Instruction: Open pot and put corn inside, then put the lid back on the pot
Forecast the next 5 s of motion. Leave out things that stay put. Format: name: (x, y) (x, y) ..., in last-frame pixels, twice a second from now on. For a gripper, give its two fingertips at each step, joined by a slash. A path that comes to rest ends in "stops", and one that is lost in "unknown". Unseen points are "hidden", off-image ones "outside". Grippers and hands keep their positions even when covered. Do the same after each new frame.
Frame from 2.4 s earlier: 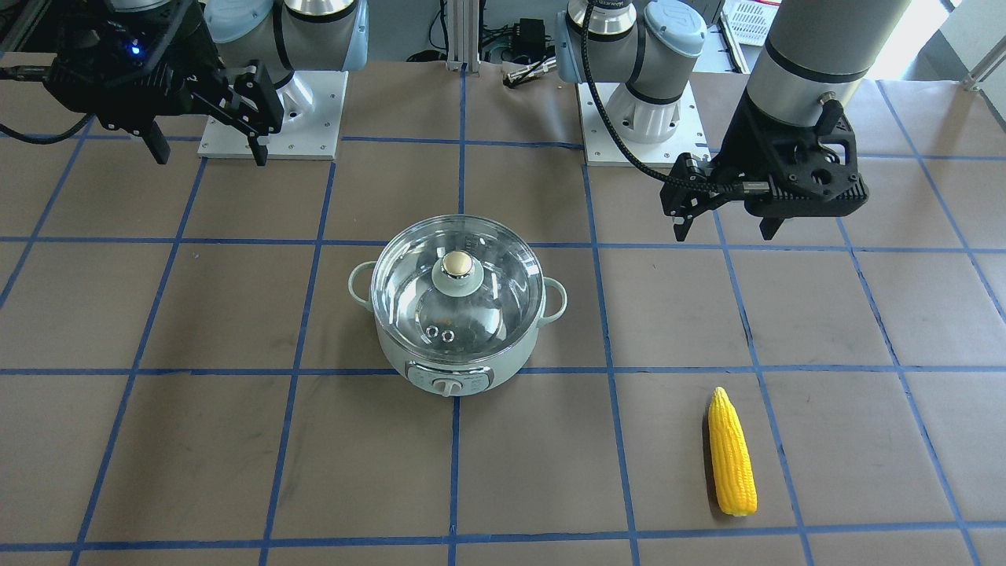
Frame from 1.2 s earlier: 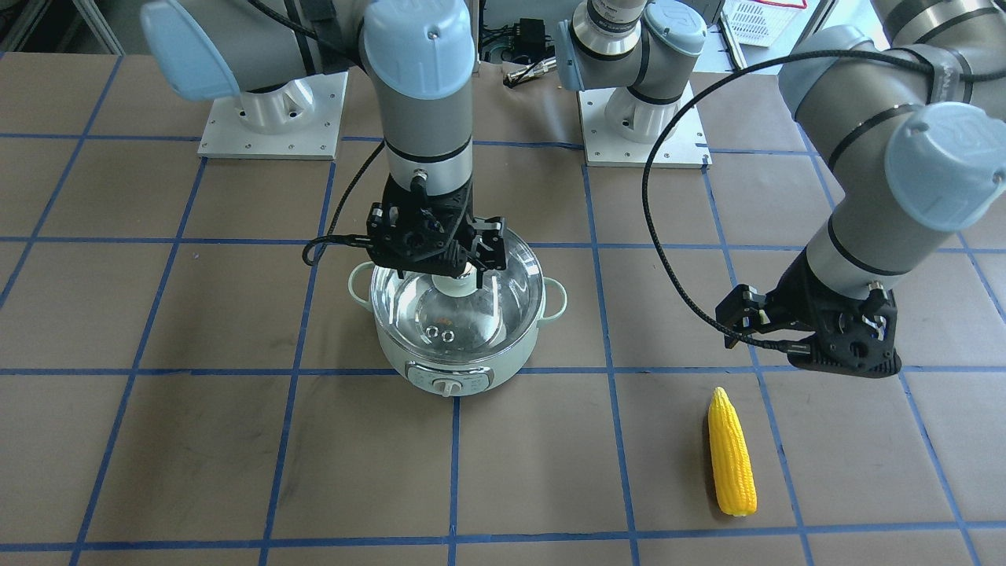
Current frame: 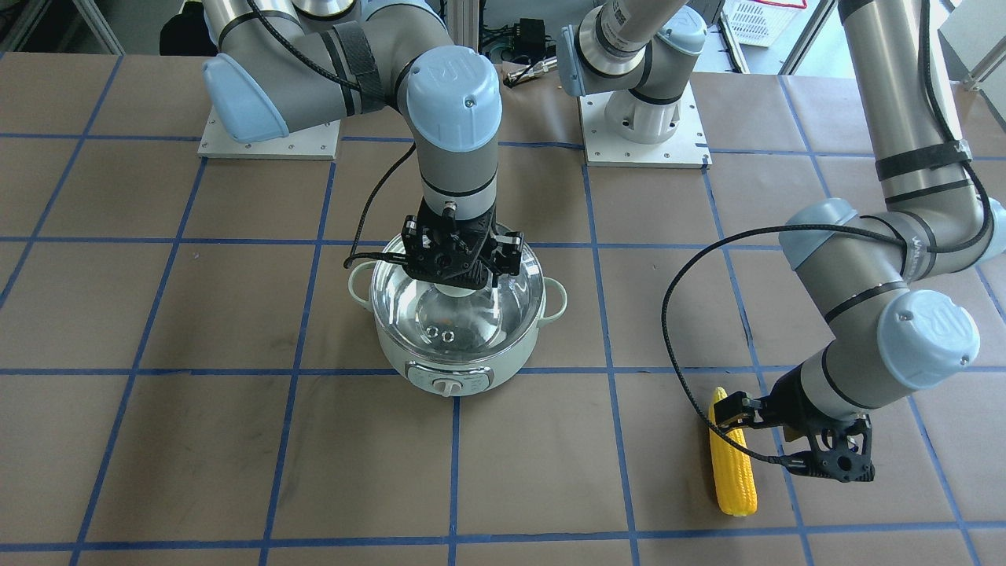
glass pot lid with knob: (457, 285) (461, 285) (456, 283) (304, 255) (167, 231) (146, 229) (124, 228) (107, 226) stops
yellow corn cob: (731, 453) (731, 453) (732, 452) (744, 446) (744, 435) (654, 393) (564, 350) (490, 313) (480, 300) (472, 296) (468, 300)
robot's left gripper: (783, 434)/(722, 428) (765, 442)/(709, 437) (759, 449)/(704, 447) (744, 450)/(717, 453) (757, 432)/(732, 438) (702, 398)/(681, 404) (584, 359)/(560, 363) (495, 298)/(472, 299) (484, 275)/(463, 276) stops
robot's right gripper: (491, 286)/(431, 275) (478, 287)/(445, 280) (478, 279)/(444, 272) (371, 245)/(331, 243) (169, 206)/(121, 211) (103, 202)/(56, 209) (104, 202)/(58, 210) stops

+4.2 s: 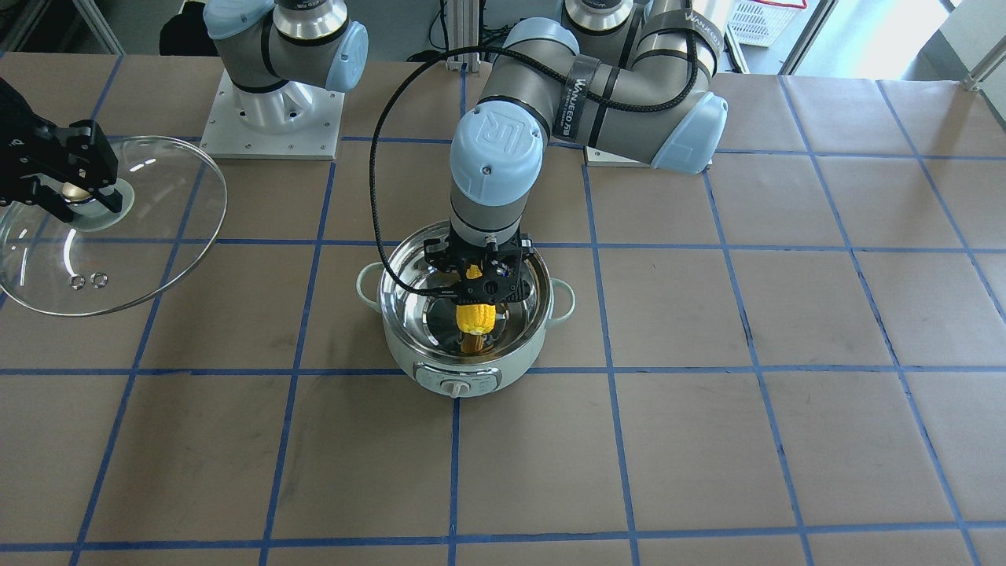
glass pot lid with knob: (110, 225) (110, 225) (110, 225) (111, 224) (139, 231) (216, 251) (293, 272) (386, 278) (468, 274) stops
yellow corn cob: (475, 294) (470, 298) (466, 302) (461, 306) stops
robot's left gripper: (485, 273)/(464, 274) (483, 276)/(462, 277) (475, 279)/(455, 280) (480, 278)/(444, 281) (500, 256)/(440, 262) (527, 245)/(463, 248) (644, 270)/(575, 271) (739, 292)/(668, 292) (797, 294)/(724, 297) (819, 248)/(741, 253) (801, 227)/(724, 232)
robot's right gripper: (110, 200)/(65, 207) (110, 199)/(65, 206) (110, 199)/(65, 206) (111, 198)/(65, 205) (114, 197)/(68, 204) (166, 216)/(123, 221) (279, 248)/(237, 250) (415, 279)/(377, 279) (478, 269)/(443, 267) (486, 272)/(452, 270) (483, 278)/(450, 275)

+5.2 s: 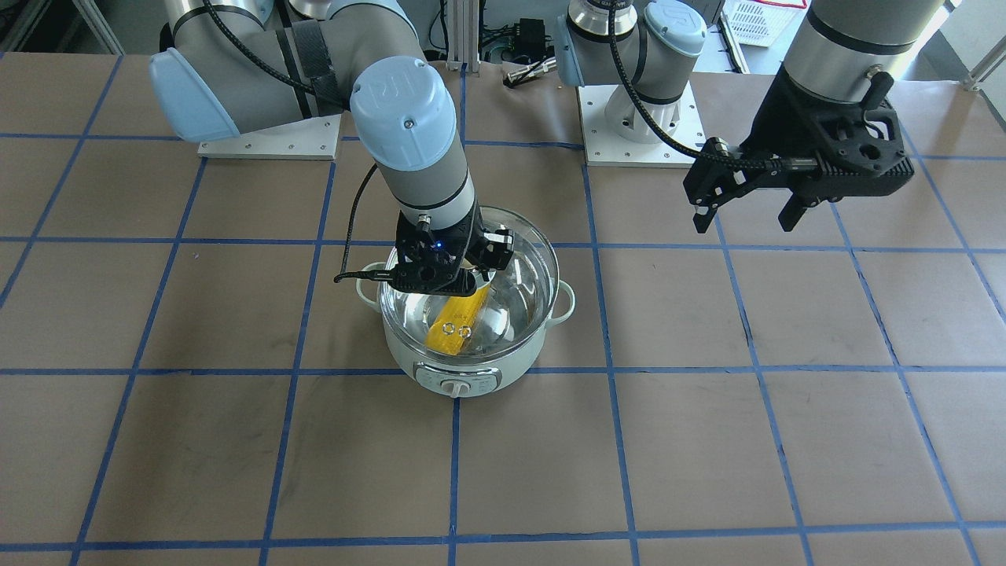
robot's left gripper: (777, 227)/(700, 229) (763, 233)/(685, 233) (760, 235)/(683, 236) (755, 240)/(679, 240) stops
robot's right gripper: (482, 279)/(449, 276) (478, 283)/(445, 280) (479, 283)/(446, 280) (477, 283)/(444, 280) (476, 284)/(443, 281) (475, 287)/(442, 284) (475, 297)/(439, 294) (472, 287)/(404, 282) (325, 202)/(238, 205) (272, 157)/(177, 161) (268, 156)/(173, 161)

